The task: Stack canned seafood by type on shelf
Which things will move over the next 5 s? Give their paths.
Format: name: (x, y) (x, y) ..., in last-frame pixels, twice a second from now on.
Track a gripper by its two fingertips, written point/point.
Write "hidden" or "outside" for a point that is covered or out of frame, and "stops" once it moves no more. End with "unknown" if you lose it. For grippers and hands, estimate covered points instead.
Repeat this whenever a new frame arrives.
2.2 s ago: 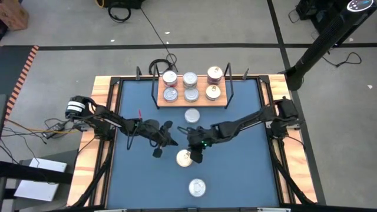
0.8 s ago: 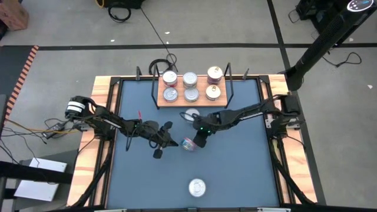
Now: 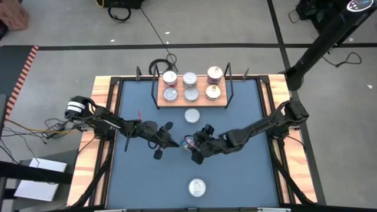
gold-lid can with colourful label: (188, 144) (187, 144) (186, 144) (196, 123) (206, 101) (212, 89) stops
robot's left gripper: (179, 147)/(179, 147) (180, 146)/(180, 146) (180, 146)/(180, 146) (180, 146)/(180, 146) (180, 145)/(180, 145) (180, 145)/(180, 145) (180, 145)/(180, 145) (180, 145)/(180, 145) (181, 144)/(181, 144) (184, 136)/(184, 136) (190, 126)/(190, 128)
robot's right gripper: (188, 148)/(194, 135) (187, 151)/(192, 138) (189, 148)/(192, 141) (200, 130)/(203, 121) (210, 103)/(212, 95) (214, 94)/(214, 88) (213, 97)/(214, 88) (214, 98)/(215, 86) (214, 106)/(217, 95) (212, 128)/(213, 126) (217, 135)/(217, 135)

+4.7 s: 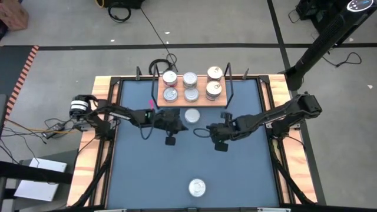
silver can with green label: (192, 116) (193, 115) (193, 115) (193, 117) (191, 121) (190, 126) (190, 129) (190, 130) (190, 131) (192, 130) (192, 125)
robot's left gripper: (186, 131)/(186, 131) (192, 122)/(191, 126) (192, 118)/(192, 122) (192, 119)/(192, 121) (189, 130)/(189, 130) (190, 133)/(190, 133) (191, 132)/(191, 132) (191, 132)/(191, 132) (192, 132)/(192, 133) (194, 137)/(193, 141) (181, 133)/(180, 138)
robot's right gripper: (216, 131)/(216, 131) (216, 135)/(216, 135) (216, 136)/(216, 136) (216, 136)/(216, 136) (216, 137)/(216, 136) (202, 143)/(202, 141) (197, 140)/(198, 129) (193, 138)/(194, 128) (193, 136)/(193, 131) (195, 135)/(195, 130) (194, 129)/(194, 124)

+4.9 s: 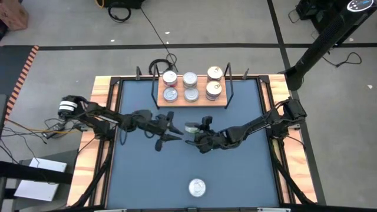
silver can with green label: (192, 128) (191, 115) (191, 102) (190, 94) stops
robot's left gripper: (184, 135)/(183, 139) (176, 131)/(175, 136) stops
robot's right gripper: (195, 132)/(195, 126) (192, 112)/(192, 107) (193, 100)/(193, 95) (193, 98)/(192, 93) (194, 99)/(193, 92) (194, 100)/(194, 90) (195, 98)/(196, 89) (194, 97)/(194, 96) (196, 99)/(196, 98) (195, 118)/(195, 118) (200, 159)/(200, 159)

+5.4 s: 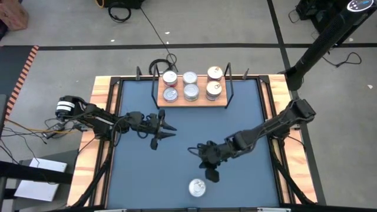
silver can with red label: (197, 188) (197, 188) (197, 188) (196, 175) (193, 154) (191, 142) (192, 138) (192, 138) (192, 138) (189, 138) (187, 138)
robot's left gripper: (177, 130)/(176, 135) (177, 129)/(176, 134) (177, 127)/(177, 132) (177, 128)/(177, 132) (177, 125)/(177, 130) (177, 126)/(177, 130) (182, 131)/(182, 131) (188, 128)/(189, 132) (187, 131)/(188, 134) (186, 131)/(186, 131) (186, 130)/(186, 130)
robot's right gripper: (200, 168)/(200, 168) (201, 178)/(201, 178) (198, 190)/(198, 189) (194, 179)/(195, 179) (190, 158)/(191, 157) (190, 144)/(191, 143) (204, 143)/(204, 143) (205, 147)/(205, 147) (207, 140)/(207, 140) stops

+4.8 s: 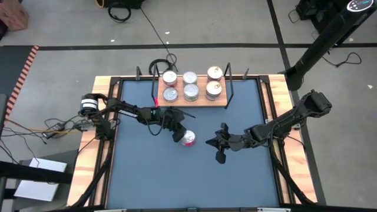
robot's right gripper: (206, 143)/(206, 143) (206, 143)/(206, 143) (205, 143)/(205, 143) (203, 143)/(203, 143) (202, 141)/(202, 141) (200, 141)/(200, 139) (199, 143)/(200, 137) (191, 149)/(191, 139) (189, 145)/(188, 137) (189, 146)/(188, 137) (189, 142)/(188, 135)

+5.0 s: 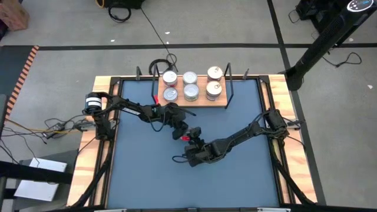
silver can with red label: (187, 134) (186, 133) (182, 126) (174, 112) (171, 99) (170, 96) (171, 92) stops
robot's left gripper: (187, 128)/(187, 128) (187, 126)/(187, 126) (178, 122)/(178, 122) (164, 120)/(164, 121) (161, 123)/(161, 123) stops
robot's right gripper: (189, 142)/(188, 135) (189, 140)/(188, 135) (185, 133)/(185, 128) (175, 114)/(176, 109) (173, 106)/(174, 100) (172, 102)/(172, 97) (172, 95)/(173, 91) (172, 96)/(172, 91) (173, 97)/(173, 90) (173, 102)/(173, 94) (172, 101)/(173, 92)

